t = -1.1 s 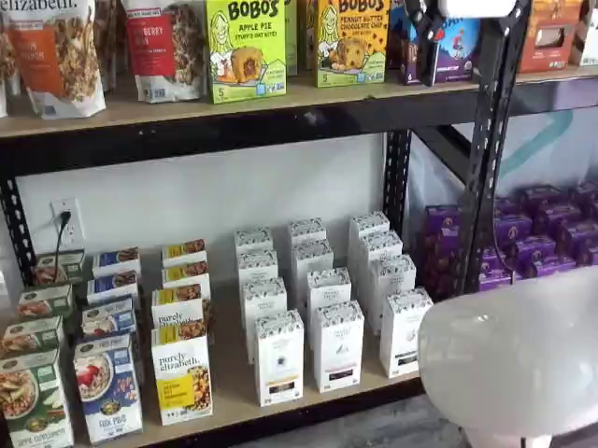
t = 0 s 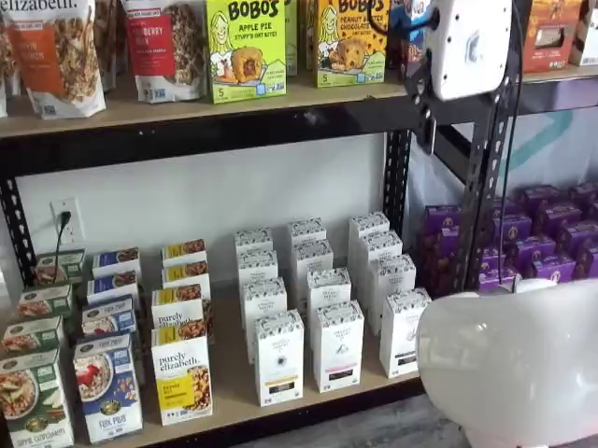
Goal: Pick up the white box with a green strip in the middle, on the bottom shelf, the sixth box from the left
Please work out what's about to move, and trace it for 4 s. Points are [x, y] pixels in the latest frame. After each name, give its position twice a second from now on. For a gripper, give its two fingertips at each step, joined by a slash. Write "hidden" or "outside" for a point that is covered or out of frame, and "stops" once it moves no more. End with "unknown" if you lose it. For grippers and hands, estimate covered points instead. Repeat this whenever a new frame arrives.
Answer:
robot gripper: [431, 154]/[486, 145] [414, 213]/[463, 206] [404, 254]/[450, 246] [394, 280]/[438, 271] [387, 302]/[428, 292] [384, 312]/[425, 302] [384, 315]/[425, 305] [390, 317]/[430, 307] [393, 318]/[434, 308]

